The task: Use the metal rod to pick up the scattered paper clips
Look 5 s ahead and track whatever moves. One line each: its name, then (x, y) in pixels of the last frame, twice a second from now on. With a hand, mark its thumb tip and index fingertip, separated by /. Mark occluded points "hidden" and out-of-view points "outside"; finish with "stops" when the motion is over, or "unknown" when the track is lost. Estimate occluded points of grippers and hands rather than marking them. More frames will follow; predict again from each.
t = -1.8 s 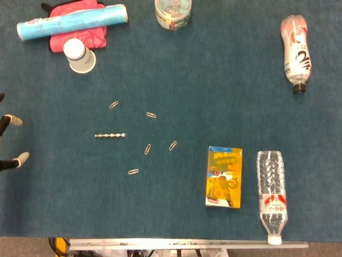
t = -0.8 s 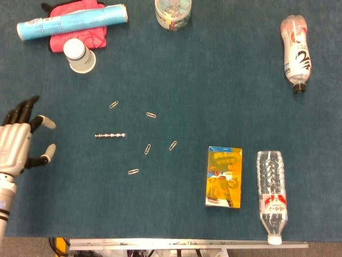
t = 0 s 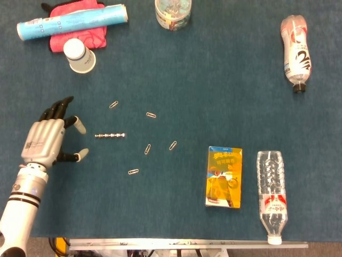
five-fingered robot hand: (87, 150)/(84, 133) (96, 148)/(93, 131) (100, 145)/(97, 130) (103, 143)/(99, 129) (103, 143)/(99, 131) (103, 142)/(99, 131) (103, 142)/(99, 131) (102, 140)/(99, 132) (101, 138)/(98, 132) (101, 136)/(99, 131) (100, 133)/(98, 128)

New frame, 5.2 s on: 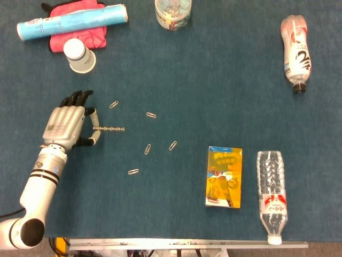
beaded metal rod: (109, 129) (99, 116) (97, 111) (101, 107) (103, 107) (121, 107) (139, 114) (141, 116) (143, 117) (134, 117) (134, 133)
silver paper clip: (114, 104) (114, 104) (114, 104) (115, 104) (116, 102) (135, 102) (150, 109) (149, 111) (152, 112) (142, 111) (142, 127)
silver paper clip: (151, 115) (151, 115) (151, 115) (151, 115) (151, 115) (151, 115) (151, 115) (151, 115) (152, 114) (143, 114) (144, 129)
five-fingered robot hand: (99, 131)/(97, 126) (93, 120)/(90, 115) (91, 115)/(88, 110) (96, 111)/(92, 106) (98, 110)/(95, 106) (115, 110)/(112, 105) (135, 118)/(133, 114) (137, 120)/(135, 117) (140, 122)/(138, 118) (131, 124)/(128, 120) (130, 140)/(128, 137)

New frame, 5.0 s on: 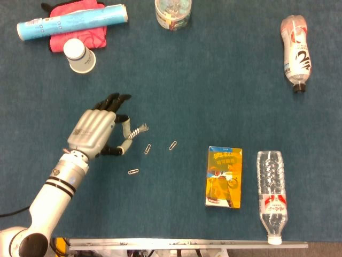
beaded metal rod: (134, 133) (139, 148) (146, 156) (144, 158) (145, 157) (140, 160) (133, 170) (133, 175) (133, 177) (131, 174) (120, 162)
silver paper clip: (142, 127) (145, 142) (152, 150) (150, 151) (150, 151) (145, 153) (139, 162) (139, 168) (139, 170) (137, 168) (126, 156)
silver paper clip: (144, 129) (146, 144) (153, 152) (151, 154) (151, 153) (147, 155) (141, 164) (140, 171) (140, 172) (138, 170) (127, 158)
silver paper clip: (148, 149) (148, 149) (148, 149) (148, 149) (148, 149) (143, 150) (136, 160) (136, 167) (136, 168) (134, 165) (122, 154)
silver paper clip: (133, 171) (133, 171) hidden hidden hidden hidden (133, 171) (135, 171) (136, 171) (134, 170) (122, 158)
five-fingered robot hand: (130, 140)/(128, 137) (138, 155)/(136, 152) (144, 162)/(142, 159) (143, 163)/(141, 161) (144, 163)/(141, 160) (139, 166)/(136, 163) (132, 175)/(129, 173) (132, 180)/(129, 178) (132, 182)/(129, 179) (130, 179)/(127, 177) (119, 168)/(115, 165)

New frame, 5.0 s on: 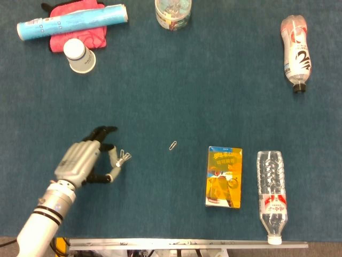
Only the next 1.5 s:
beaded metal rod: (120, 162) (101, 168) stops
silver paper clip: (126, 156) (118, 161) stops
silver paper clip: (127, 158) (117, 163) stops
silver paper clip: (122, 154) (114, 157) stops
silver paper clip: (122, 158) (114, 160) stops
five-fingered robot hand: (119, 168)/(115, 165) (95, 144)/(91, 142) (73, 138)/(71, 135) (40, 131)/(37, 121)

